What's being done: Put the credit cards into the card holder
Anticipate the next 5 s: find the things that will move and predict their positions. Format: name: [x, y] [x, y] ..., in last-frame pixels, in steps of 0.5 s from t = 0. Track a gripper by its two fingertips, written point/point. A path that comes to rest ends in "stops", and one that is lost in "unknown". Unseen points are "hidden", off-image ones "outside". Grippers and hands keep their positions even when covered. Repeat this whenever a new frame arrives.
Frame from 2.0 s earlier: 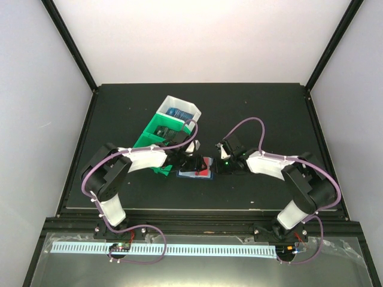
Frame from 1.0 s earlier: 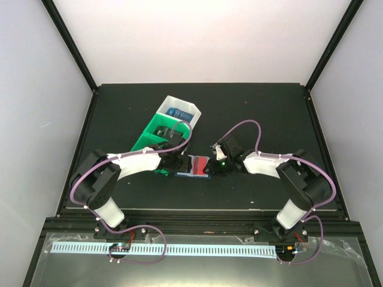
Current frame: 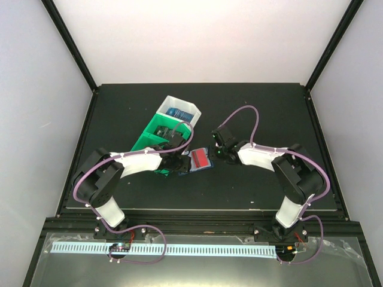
blue card holder: [195, 161] [198, 161] [199, 162] [202, 165] [201, 164] [201, 163] [202, 164] stops
red credit card: [200, 158] [203, 159] [204, 160] [208, 164] [208, 164] [208, 162] [207, 163] [206, 163] [206, 163] stops
robot's left gripper: [180, 167]/[191, 168] [183, 167]/[192, 168] [185, 166]/[192, 167] [186, 166]/[194, 166] [186, 166]/[194, 166] [186, 166]/[193, 167] [188, 168]/[195, 168] [186, 171]/[193, 172] [192, 169]/[198, 170] stops
robot's right gripper: [208, 153]/[216, 153] [211, 150]/[219, 149] [216, 157]/[224, 155] [225, 161]/[234, 159] [217, 169]/[225, 166] [228, 157]/[237, 156] [214, 155]/[220, 155] [210, 162]/[218, 162] [209, 163]/[216, 163] [207, 164]/[212, 165] [201, 166]/[207, 167]

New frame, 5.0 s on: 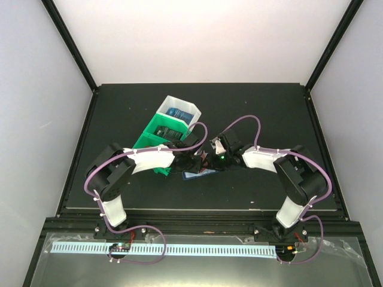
red credit card: [203, 162] [198, 163] [193, 164] [189, 166] hidden hidden hidden hidden hidden hidden hidden
green and white card bins: [166, 136] [166, 136] [166, 136] [166, 136] [166, 136] [166, 136] [166, 136] [166, 136] [165, 137] [165, 138] [161, 142]
robot's left gripper: [194, 168]/[199, 168] [190, 169]/[195, 170] [185, 169]/[191, 169] [177, 167]/[182, 167] [165, 156]/[171, 155] [160, 154]/[174, 152] [156, 151]/[166, 150] [160, 134]/[172, 135] [171, 131]/[182, 133] [170, 140]/[179, 144] [158, 146]/[165, 149]
robot's right gripper: [201, 166]/[207, 167] [198, 166]/[204, 167] [195, 164]/[201, 166] [189, 164]/[195, 165] [184, 164]/[191, 164] [202, 154]/[210, 154] [207, 146]/[216, 145] [215, 144]/[224, 144] [219, 136]/[228, 135] [217, 138]/[227, 138] [211, 137]/[220, 137]

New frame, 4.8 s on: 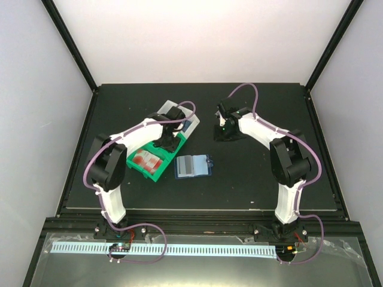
black credit card: hidden [160, 143] [160, 143] [160, 143] [160, 143] [159, 143] [158, 142] [157, 142] [156, 141] [157, 140] [158, 135]
robot's left gripper: [163, 145]/[171, 149] [153, 140]/[161, 143] [153, 139]/[157, 141] [149, 138]/[156, 140] [150, 138]/[159, 140] [152, 138]/[157, 139] [149, 136]/[155, 137] [148, 136]/[152, 136] [144, 134]/[147, 134] [146, 134]/[147, 134] [153, 122]/[153, 122]
robot's right gripper: [215, 139]/[224, 138] [205, 133]/[215, 132] [196, 126]/[206, 127] [189, 129]/[202, 130] [185, 129]/[197, 130] [184, 131]/[196, 132] [185, 131]/[196, 132] [184, 131]/[196, 132] [184, 131]/[196, 132] [184, 131]/[196, 132] [193, 116]/[207, 117]

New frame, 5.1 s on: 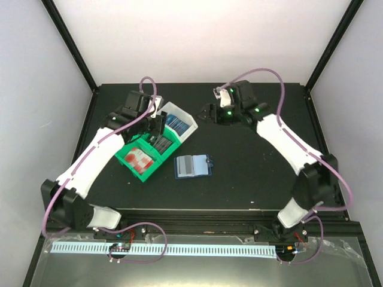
black credit card: [158, 133] [188, 135] [191, 132] [198, 146] [201, 158] [198, 161] [195, 164] [193, 165] [188, 164] stops
robot's left gripper: [162, 123]/[162, 123] [187, 135]/[187, 135] [191, 132]/[191, 131] [177, 147]/[186, 143] [180, 168]/[187, 168] [174, 167]/[182, 167] [174, 169]/[180, 169] [176, 170]/[181, 169] [175, 170]/[183, 169] [173, 170]/[181, 169] [169, 170]/[176, 169]
robot's right gripper: [196, 116]/[209, 118] [195, 135]/[199, 136] [197, 137]/[197, 137] [201, 146]/[202, 146] [206, 166]/[206, 166] [200, 165]/[200, 165] [198, 168]/[199, 168] [196, 169]/[196, 169] [191, 167]/[192, 168] stops

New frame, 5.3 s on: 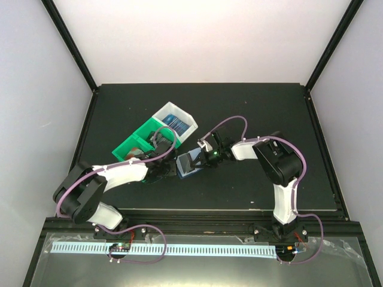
robot's left gripper: [169, 169]/[174, 168] [170, 170]/[174, 169] [171, 169]/[174, 169] [171, 169]/[175, 169] [172, 168]/[176, 167] [173, 167]/[177, 166] [173, 166]/[177, 166] [169, 170]/[177, 169] [168, 174]/[181, 172] stops
robot's right gripper: [191, 166]/[192, 166] [190, 165]/[190, 165] [189, 163]/[191, 164] [193, 160]/[199, 160] [192, 156]/[198, 155] [189, 157]/[194, 156] [186, 160]/[191, 159] [193, 147]/[200, 145] [198, 150]/[210, 145] [201, 149]/[210, 145] [207, 146]/[207, 146]

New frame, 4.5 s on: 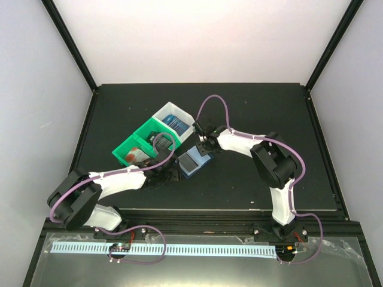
blue card holder: [195, 161] [193, 162] [186, 167] [181, 168] [188, 164] [189, 163] [187, 165] [187, 165] [190, 164] [191, 163] [187, 165]
black credit card: [188, 163] [186, 164] [180, 170] [176, 171] [184, 165] [186, 165] hidden hidden hidden hidden hidden
robot's left gripper: [169, 175]/[182, 172] [168, 175]/[182, 172] [166, 174]/[177, 172] [163, 175]/[172, 173] [164, 176]/[177, 173] [171, 173]/[177, 171] [175, 170]/[179, 169] [169, 175]/[172, 174] stops
robot's right gripper: [201, 149]/[210, 145] [206, 146]/[207, 146] [196, 152]/[197, 152] [189, 155]/[189, 155] [201, 150]/[202, 150] [200, 150]/[200, 150] [184, 157]/[186, 156] [180, 161]/[187, 160] [195, 144]/[203, 143] [211, 153]/[217, 152] [191, 159]/[198, 158]

